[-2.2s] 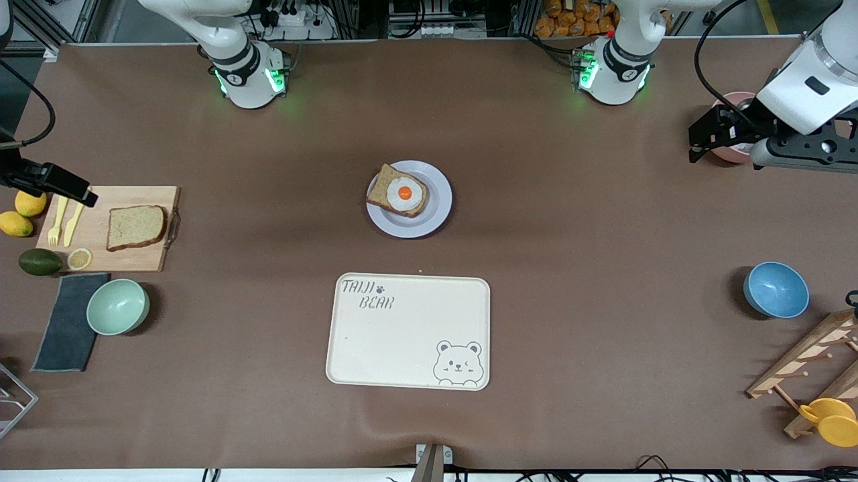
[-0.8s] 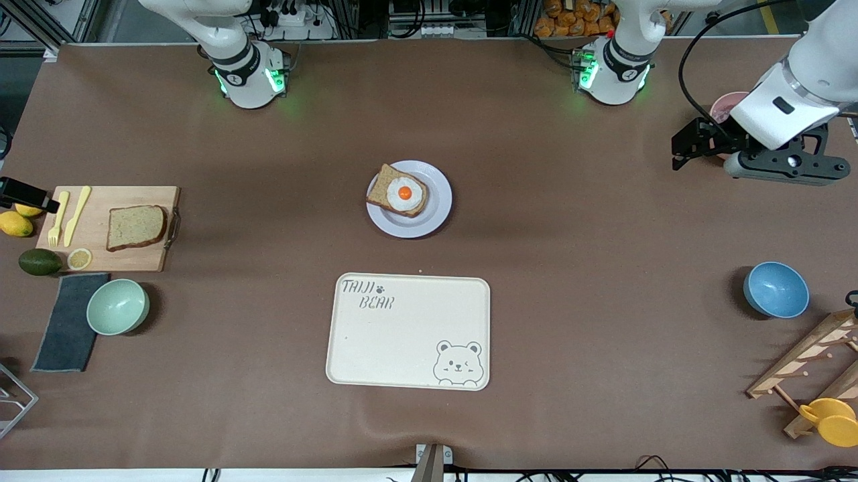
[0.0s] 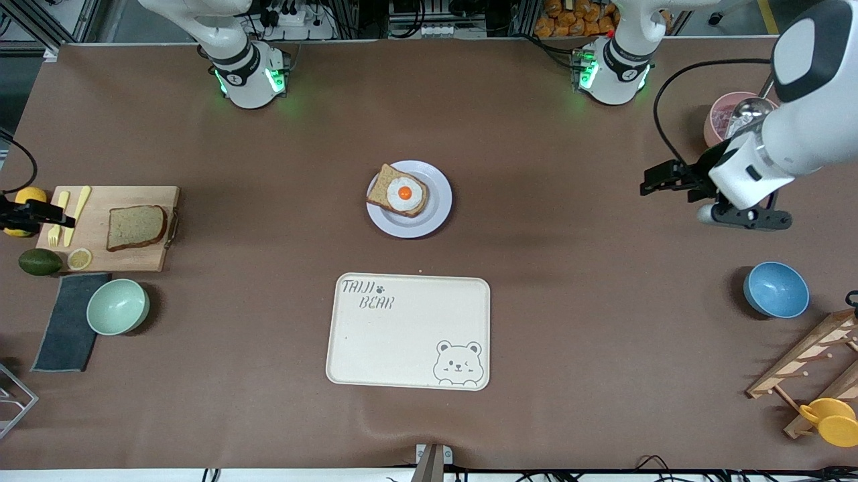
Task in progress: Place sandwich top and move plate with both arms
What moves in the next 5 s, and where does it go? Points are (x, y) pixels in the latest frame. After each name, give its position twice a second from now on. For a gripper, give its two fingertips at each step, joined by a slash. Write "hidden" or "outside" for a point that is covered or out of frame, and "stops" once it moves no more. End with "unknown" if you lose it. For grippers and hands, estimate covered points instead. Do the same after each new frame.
plain bread slice: (137, 226) (137, 226) (137, 226) (137, 226) (139, 226) (142, 226) (160, 227) (209, 230) (258, 232) (320, 226) (363, 214)
robot's left gripper: (643, 191)/(686, 197) (618, 220)/(658, 224) (618, 232)/(657, 235) (617, 239)/(653, 240) (617, 241)/(650, 241) (617, 242)/(650, 241) (612, 245)/(645, 244) (605, 259)/(636, 257) stops
robot's right gripper: (40, 229)/(72, 224) (69, 230)/(94, 225) (88, 237)/(109, 231) (105, 245)/(122, 239) (113, 243)/(120, 240) (115, 243)/(117, 242) (124, 240)/(125, 239) (135, 240)/(136, 240) (206, 253)/(207, 253) (296, 244)/(297, 244) (350, 216)/(351, 216)

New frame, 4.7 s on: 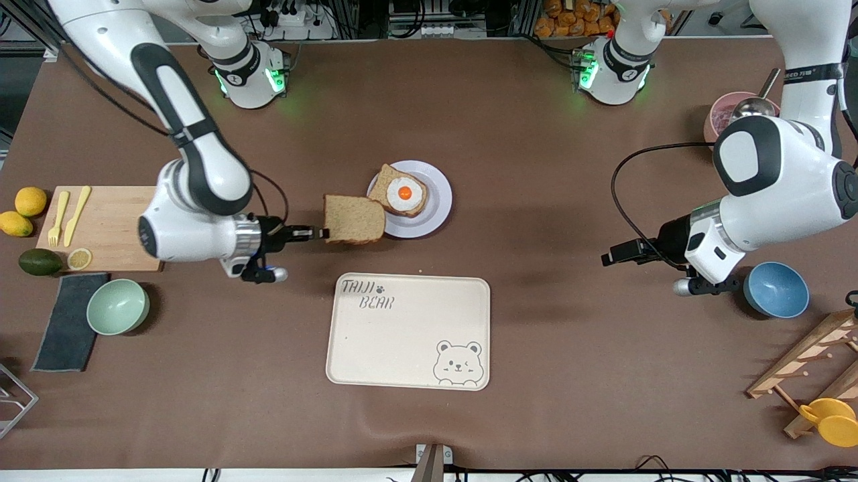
plain bread slice: (354, 220) (371, 208) (388, 197) (400, 190) (403, 190) stops
robot's left gripper: (604, 262)/(635, 260) (603, 262)/(634, 260) (603, 262)/(633, 260) (601, 261)/(632, 259) (590, 257)/(622, 257) (579, 255)/(611, 255) (524, 235)/(551, 240) (488, 223)/(514, 229) (470, 205)/(492, 213) (445, 194)/(466, 204) (437, 194)/(456, 203)
robot's right gripper: (327, 232)/(329, 232) (359, 204)/(360, 204) (372, 198)/(373, 198) (379, 198)/(380, 198) (379, 198)/(384, 198) (352, 202)/(375, 206) (273, 228)/(301, 234) (186, 254)/(217, 255) (98, 238)/(140, 234) (52, 196)/(103, 191) (44, 182)/(99, 177)

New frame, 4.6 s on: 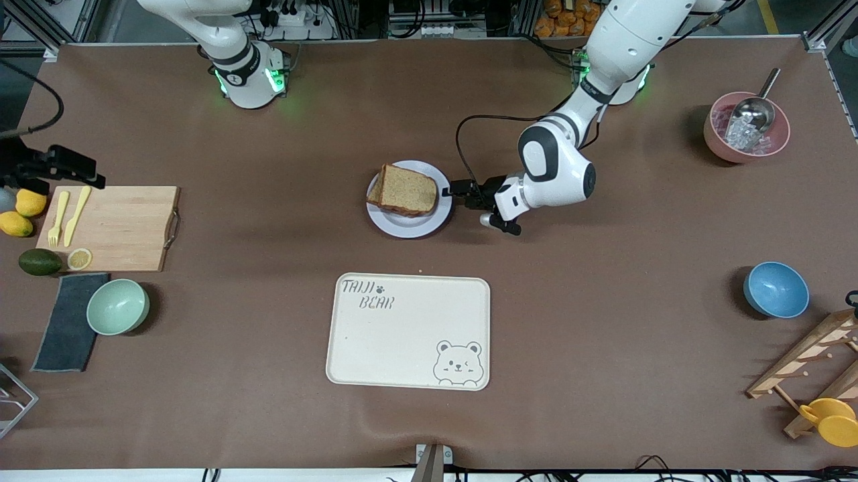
plain bread slice: (408, 190) (408, 190) (408, 190) (408, 190) (408, 191) (408, 195) (407, 208) (406, 231) (410, 270) (412, 290) (413, 309)
round white plate: (409, 199) (409, 199) (409, 199) (409, 199) (409, 199) (409, 202) (408, 215) (407, 238) (410, 274) (412, 293) (414, 311)
bread slice with egg: (397, 191) (397, 191) (397, 191) (397, 191) (397, 191) (396, 195) (395, 208) (392, 232) (396, 270) (398, 290) (400, 310)
robot's left gripper: (442, 193)/(464, 203) (437, 194)/(456, 203) (435, 193)/(455, 202) (431, 191)/(450, 199) (434, 197)/(439, 199) (435, 198)/(437, 199) (435, 209)/(436, 209) (436, 228)/(437, 228) (439, 263)/(440, 263) (439, 293)/(440, 292) (438, 301)/(439, 300)
robot's right gripper: (50, 190)/(102, 184) (44, 182)/(100, 179) (23, 187)/(82, 187) (22, 188)/(81, 187) (20, 187)/(78, 187) (16, 186)/(74, 187) (17, 187)/(75, 187) (20, 188)/(78, 189) stops

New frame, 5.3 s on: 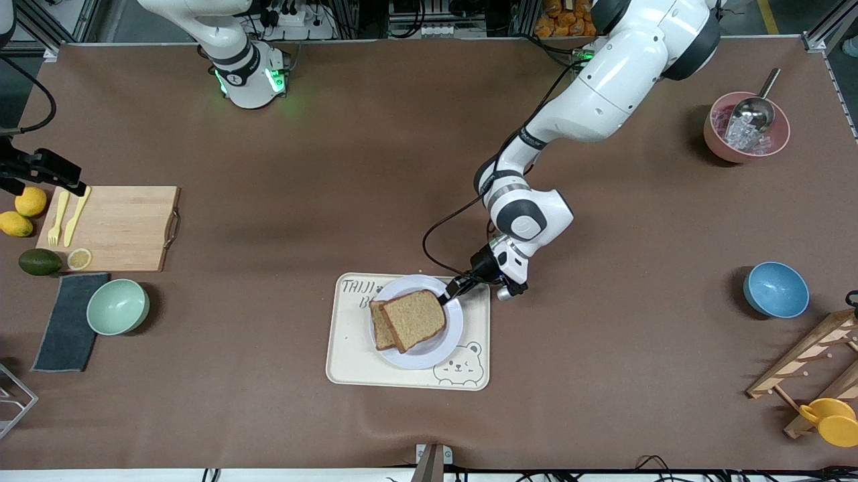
robot's left gripper: (440, 303)/(442, 302) (443, 309)/(457, 304) (462, 312)/(483, 306) (489, 321)/(514, 315) (543, 339)/(571, 333) (567, 326)/(599, 325) (583, 314)/(617, 318) (602, 307)/(635, 313) (619, 295)/(654, 303) (650, 273)/(688, 283) (688, 232)/(732, 239)

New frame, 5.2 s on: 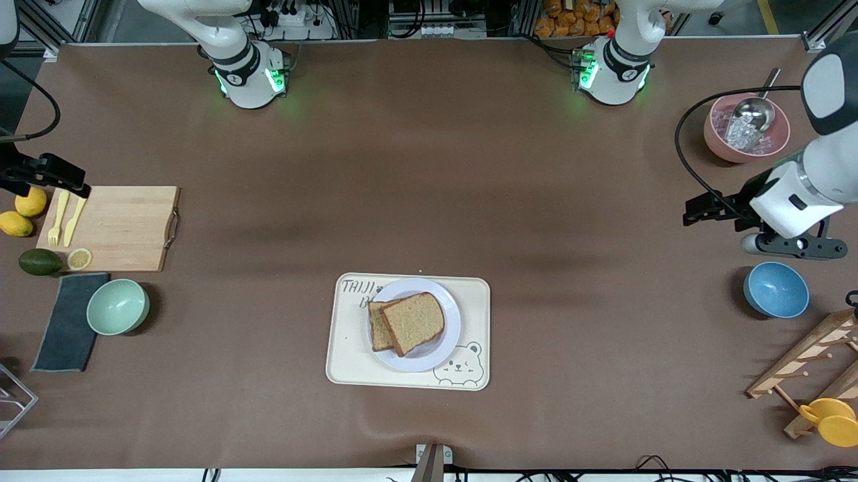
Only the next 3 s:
robot's left gripper: (685, 222)/(732, 226) (713, 189)/(766, 191) (733, 144)/(794, 148) (713, 151)/(769, 156) (707, 158)/(763, 159) (720, 168)/(776, 168) (715, 164)/(771, 165)

